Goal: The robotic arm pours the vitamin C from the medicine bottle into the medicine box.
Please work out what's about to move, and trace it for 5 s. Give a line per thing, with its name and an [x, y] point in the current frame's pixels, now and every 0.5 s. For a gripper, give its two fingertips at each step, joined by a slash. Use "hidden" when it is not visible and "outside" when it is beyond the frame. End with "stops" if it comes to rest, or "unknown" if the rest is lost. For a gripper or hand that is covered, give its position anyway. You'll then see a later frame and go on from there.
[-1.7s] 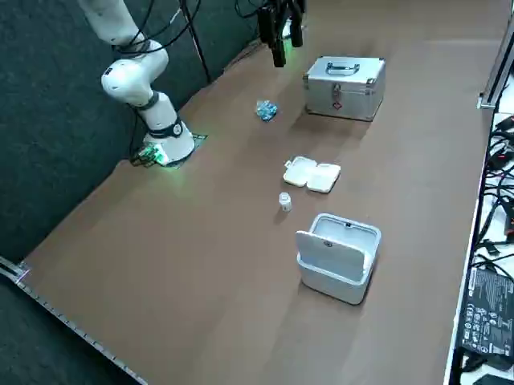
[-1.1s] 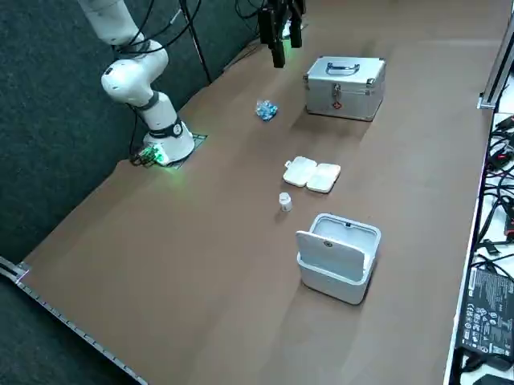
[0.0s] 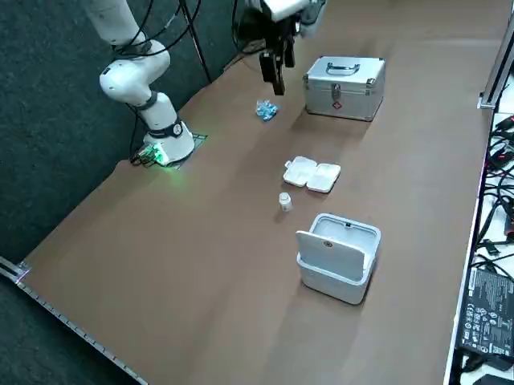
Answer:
black two-finger gripper: [279, 94]/[290, 67] [291, 108]/[292, 80] [297, 124]/[290, 95] [291, 143]/[279, 117] [285, 162]/[267, 139] [283, 178]/[265, 158] [283, 192]/[264, 174] [290, 197]/[270, 181] [297, 201]/[277, 185] [299, 202]/[279, 187] [300, 204]/[280, 188]

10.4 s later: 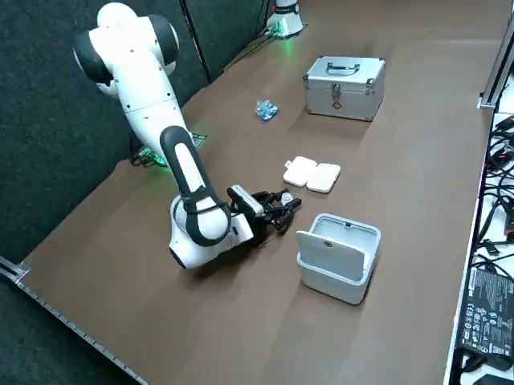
small white medicine bottle: [288, 202] [292, 197] [295, 191] [299, 185] [300, 186] [301, 188] [302, 191] [305, 189] [309, 186] [314, 181] [318, 176]
black two-finger gripper: [300, 201]/[288, 191] [305, 196]/[292, 187] [309, 191]/[296, 182] [313, 185]/[299, 176] [314, 187]/[301, 177] [315, 191]/[303, 179] [317, 193]/[306, 181] [319, 192]/[308, 180] [322, 191]/[309, 179] [326, 187]/[312, 177] [330, 183]/[314, 174]

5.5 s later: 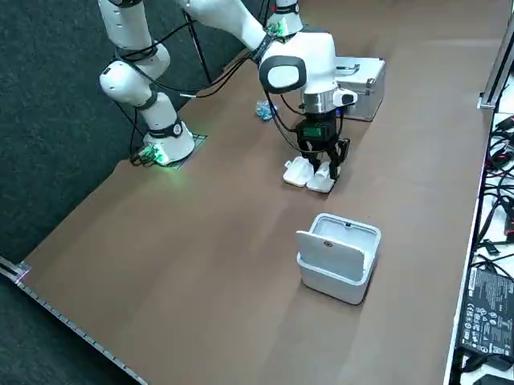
small white medicine bottle: [323, 172] [323, 172] [322, 171] [321, 170] [320, 169] [320, 168] [320, 168] [320, 166] [319, 164] [313, 164] [310, 166]
black two-finger gripper: [334, 178]/[316, 172] [333, 179]/[315, 174] [332, 178]/[314, 173] [331, 176]/[313, 172] [329, 175]/[312, 171] [330, 174]/[313, 170] [330, 174]/[313, 169] [330, 173]/[313, 167] [329, 173]/[313, 164] [323, 174]/[308, 164] [322, 173]/[309, 162]

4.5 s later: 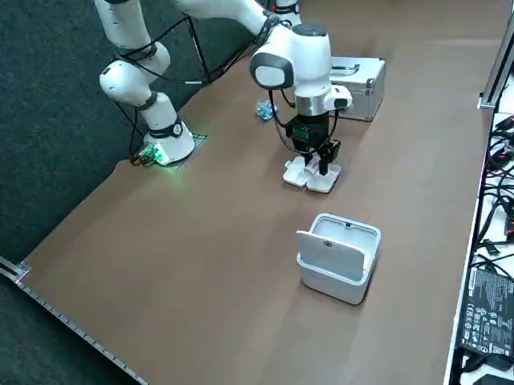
small white medicine bottle: [313, 164] [310, 166] [307, 168] [301, 173] [294, 179] [286, 185] [282, 190] [284, 194] [288, 197] [289, 200] [288, 202]
black two-finger gripper: [323, 174]/[308, 164] [322, 173]/[309, 162] [321, 173]/[310, 161] [316, 176]/[304, 164] [308, 181]/[295, 170] [300, 187]/[287, 176] [295, 191]/[283, 180] [297, 194]/[285, 183] [301, 198]/[289, 187] [302, 200]/[290, 187] [301, 199]/[286, 184]

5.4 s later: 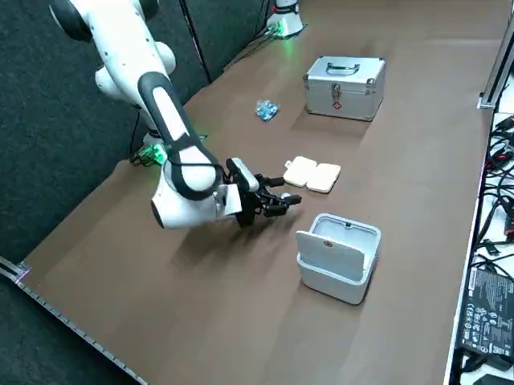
black two-finger gripper: [300, 199]/[284, 181] [298, 191]/[290, 177] [296, 183]/[296, 172] [294, 176]/[302, 168] [289, 158]/[298, 143] [284, 140]/[293, 119] [278, 124]/[291, 101] [274, 105]/[291, 83] [277, 85]/[295, 64] [280, 80]/[297, 59] [282, 77]/[298, 57]

